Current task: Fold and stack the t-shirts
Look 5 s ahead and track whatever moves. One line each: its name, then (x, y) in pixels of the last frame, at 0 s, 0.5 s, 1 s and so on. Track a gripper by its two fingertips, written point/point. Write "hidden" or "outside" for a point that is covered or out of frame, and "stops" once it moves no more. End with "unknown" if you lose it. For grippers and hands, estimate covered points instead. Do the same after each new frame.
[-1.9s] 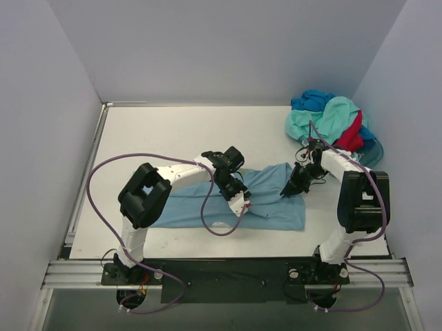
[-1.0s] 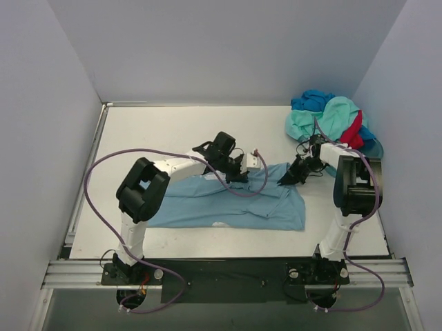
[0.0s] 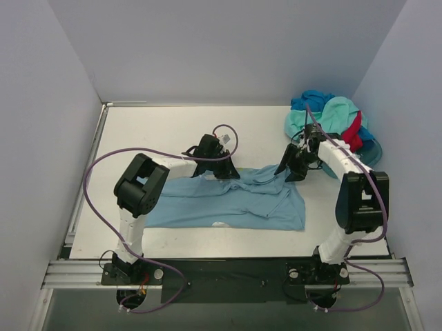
robot's left gripper: (239, 177)/(239, 177) (238, 178)/(241, 177) (238, 175)/(244, 174) (247, 171)/(251, 175) (250, 174)/(253, 178) (251, 174)/(254, 180) (253, 182)/(255, 185) (247, 176)/(247, 176) (243, 173)/(247, 177) (237, 169)/(240, 174) (234, 186)/(237, 193)
robot's right gripper: (275, 174)/(285, 181) (273, 190)/(280, 193) (274, 194)/(277, 195) (275, 196)/(277, 197) (276, 200)/(278, 201) (277, 204)/(279, 205) (277, 204)/(279, 205) (280, 208)/(282, 209) (280, 209)/(284, 211) (279, 194)/(288, 196) (273, 188)/(275, 189)

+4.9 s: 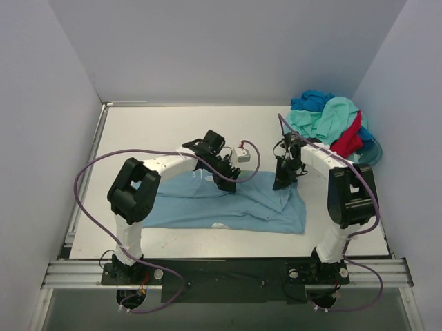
robot's left gripper: (233, 184)/(236, 192) (233, 197)/(233, 197) (237, 184)/(239, 191) (187, 170)/(190, 175) (143, 202)/(146, 211) (144, 201)/(146, 212) (146, 203)/(147, 205) (143, 201)/(143, 201) (141, 199)/(141, 199) (139, 193)/(141, 197) (136, 187)/(138, 191)
robot's right gripper: (273, 188)/(275, 189) (278, 186)/(281, 187) (290, 180)/(292, 181) (289, 175)/(294, 176) (257, 196)/(268, 191) (263, 220)/(270, 214) (263, 206)/(265, 204) (265, 195)/(267, 194) (259, 196)/(265, 193) (248, 217)/(253, 214) (247, 203)/(249, 202)

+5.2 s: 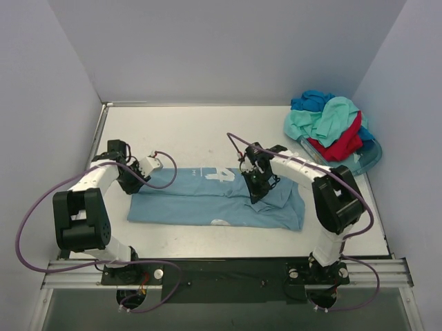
light blue printed t-shirt: (218, 198) (218, 198) (217, 197) (214, 194) (210, 194) (210, 194) (209, 191) (210, 182) (216, 180) (219, 182) (219, 182)
robot's left gripper: (135, 187)/(138, 192) (137, 175)/(140, 180) (148, 172)/(152, 178) (140, 200)/(142, 207) (139, 193)/(143, 200) (131, 186)/(136, 191) (128, 188)/(133, 194) (142, 202)/(146, 208) (160, 216)/(162, 223) (164, 229)/(166, 236) (166, 206)/(168, 216)
robot's right gripper: (251, 203)/(253, 202) (254, 198)/(256, 197) (287, 219)/(289, 220) (283, 178)/(286, 179) (283, 156)/(288, 157) (288, 185)/(297, 188) (285, 172)/(287, 173) (275, 139)/(278, 140) (271, 129)/(276, 131) (273, 113)/(284, 115) (244, 171)/(262, 171)

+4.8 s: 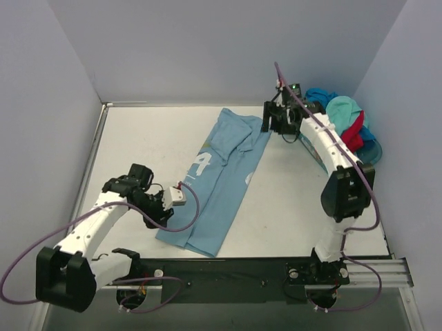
light blue printed t-shirt: (219, 182) (219, 182) (221, 184) (225, 185) (228, 186) (229, 183) (231, 173) (234, 163) stops
robot's left gripper: (165, 218)/(167, 227) (175, 212)/(177, 223) (181, 206)/(183, 217) (189, 237)/(182, 248) (191, 248)/(181, 256) (191, 247)/(191, 247) (201, 215)/(201, 215) (213, 174)/(213, 174) (216, 162)/(216, 162) (209, 156)/(212, 163) (215, 160)/(215, 161)
robot's right gripper: (261, 131)/(277, 133) (226, 233)/(244, 231) (216, 242)/(219, 243) (240, 245)/(248, 246) (239, 254)/(247, 254) (237, 254)/(240, 254) (242, 225)/(244, 226) (254, 185)/(257, 186) (256, 176)/(258, 177) (261, 165)/(269, 169) (255, 173)/(257, 174)

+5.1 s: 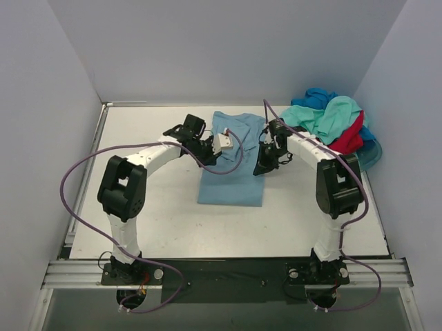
light blue printed t-shirt: (234, 160) (234, 160) (234, 161) (239, 165) (239, 166) (236, 178) (232, 202) (233, 199) (234, 190) (235, 183) (234, 180)
robot's left gripper: (216, 162)/(216, 164) (211, 161)/(212, 163) (212, 191)/(213, 194) (209, 197)/(209, 203) (209, 205)/(205, 216) (205, 212)/(205, 212) (193, 233)/(193, 233) (202, 185)/(202, 185) (207, 171)/(207, 171) (211, 156)/(212, 158) (202, 148)/(207, 152)
robot's right gripper: (254, 173)/(256, 174) (259, 170)/(262, 171) (251, 201)/(253, 201) (264, 202)/(267, 203) (261, 210)/(271, 214) (264, 213)/(266, 214) (264, 241)/(266, 242) (266, 188)/(268, 189) (261, 172)/(263, 173) (263, 159)/(270, 164) (264, 165)/(275, 169)

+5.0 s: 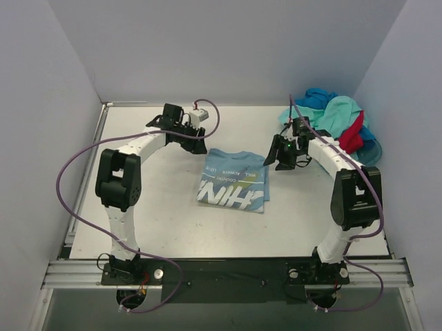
light blue printed t-shirt: (234, 180) (241, 180) (244, 179) (243, 185) (241, 195) (240, 199) (239, 198) (239, 196) (239, 196) (239, 193) (243, 185)
robot's left gripper: (202, 149)/(207, 152) (203, 164)/(209, 166) (210, 174)/(217, 175) (213, 199)/(218, 200) (199, 208)/(207, 209) (207, 180)/(215, 181) (215, 181)/(215, 181) (210, 179)/(214, 180) (212, 179)/(212, 179) (216, 168)/(216, 168) (228, 155)/(228, 155)
robot's right gripper: (264, 165)/(275, 169) (262, 180)/(264, 181) (269, 177)/(280, 180) (265, 202)/(269, 203) (266, 218)/(275, 221) (267, 180)/(278, 183) (267, 182)/(269, 183) (266, 178)/(268, 178) (265, 182)/(267, 183) (268, 171)/(270, 171) (274, 169)/(276, 171)

